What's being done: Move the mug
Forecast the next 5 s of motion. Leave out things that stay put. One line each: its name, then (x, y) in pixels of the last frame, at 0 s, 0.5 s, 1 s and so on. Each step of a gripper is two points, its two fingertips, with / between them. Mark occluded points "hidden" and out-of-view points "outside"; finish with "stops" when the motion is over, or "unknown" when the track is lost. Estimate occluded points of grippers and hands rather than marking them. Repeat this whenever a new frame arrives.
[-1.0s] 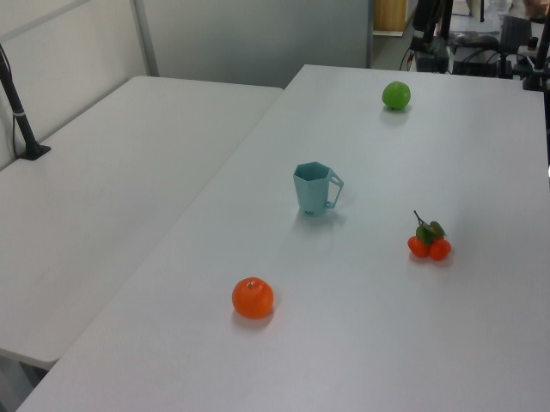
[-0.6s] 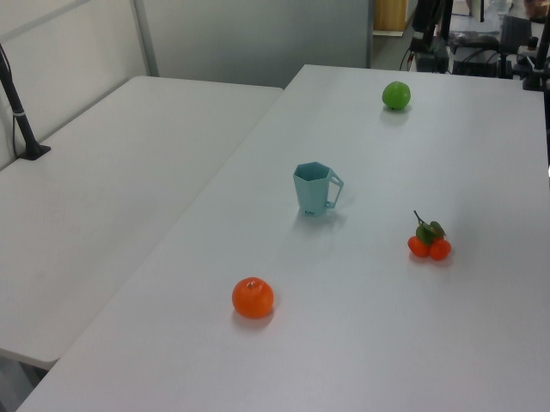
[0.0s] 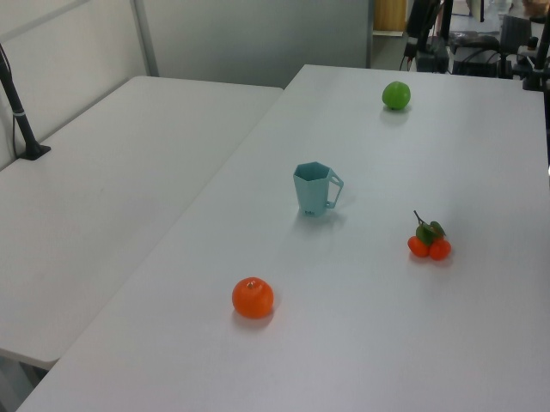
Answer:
light blue hexagonal mug: (315, 188) (315, 188) (315, 188) (315, 188) (315, 188) (315, 188) (314, 188) (309, 183) (322, 163) (376, 127) (409, 120)
gripper: (418, 53)/(408, 62) (387, 85)/(379, 99) (358, 119)/(349, 135) (347, 155)/(339, 173) (345, 173)/(339, 191) (340, 186)/(335, 201) (336, 201)/(334, 209) (335, 202)/(333, 208) (333, 175)/(331, 180) (394, 120)/(392, 124) (442, 129)/(442, 133)

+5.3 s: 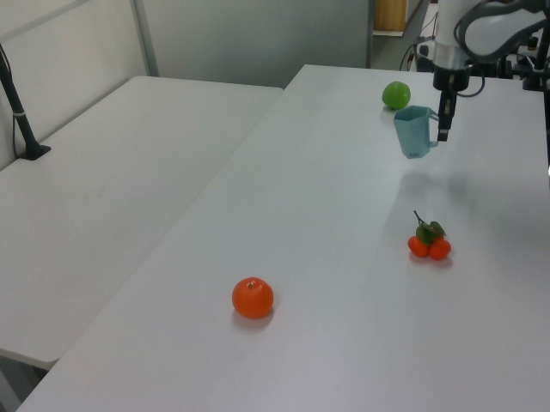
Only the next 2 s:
light blue hexagonal mug: (416, 131) (414, 146) (414, 150) stops
gripper: (442, 141)/(442, 145) (439, 159)/(438, 164) (441, 161)/(440, 172) (443, 144)/(441, 162) (427, 103)/(419, 117)

